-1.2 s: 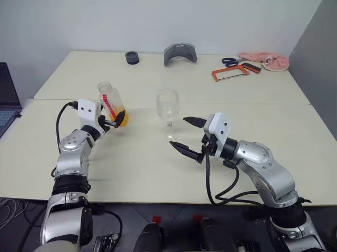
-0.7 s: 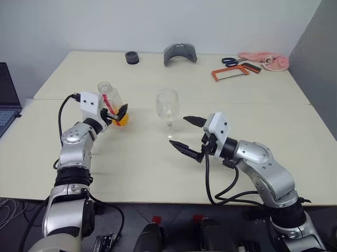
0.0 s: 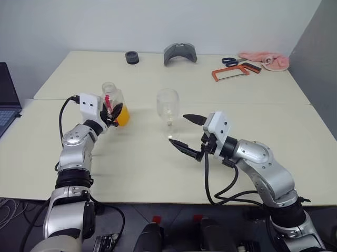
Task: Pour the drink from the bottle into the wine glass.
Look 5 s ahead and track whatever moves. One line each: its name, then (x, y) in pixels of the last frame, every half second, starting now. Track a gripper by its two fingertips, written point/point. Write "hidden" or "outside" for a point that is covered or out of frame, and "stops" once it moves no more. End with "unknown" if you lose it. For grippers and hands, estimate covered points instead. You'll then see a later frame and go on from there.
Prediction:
clear bottle with red label: (116, 104) (133, 90) (139, 76) (144, 73) (148, 71) (148, 69) (145, 67) (144, 64) (144, 63) (145, 62) (145, 60)
left gripper: (103, 101)/(123, 103) (122, 86)/(141, 89) (131, 78)/(146, 75) (141, 79)/(149, 66) (146, 79)/(153, 62) (146, 78)/(153, 61) (145, 76)/(151, 59) (144, 72)/(150, 55) (144, 72)/(150, 55) (145, 72)/(151, 54) (145, 70)/(150, 52)
right gripper: (168, 139)/(183, 115) (183, 125)/(200, 105) (188, 124)/(204, 104) (192, 123)/(206, 104) (192, 123)/(206, 103) (190, 123)/(204, 103) (189, 124)/(204, 104) (188, 126)/(202, 105) (186, 127)/(199, 107) (186, 129)/(199, 108) (185, 130)/(198, 109)

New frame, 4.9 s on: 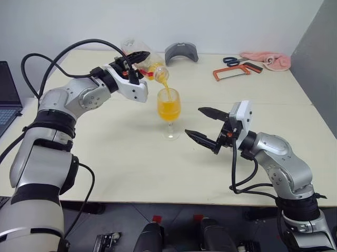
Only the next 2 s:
clear bottle with red label: (144, 60) (146, 59) (146, 62) (117, 93) (108, 108)
left gripper: (144, 70)/(150, 52) (146, 68)/(152, 51) (136, 55)/(151, 69) (105, 91)/(124, 93) (95, 106)/(115, 107)
right gripper: (185, 130)/(198, 109) (184, 131)/(197, 110) (180, 128)/(193, 107) (164, 140)/(176, 116) (155, 142)/(168, 117)

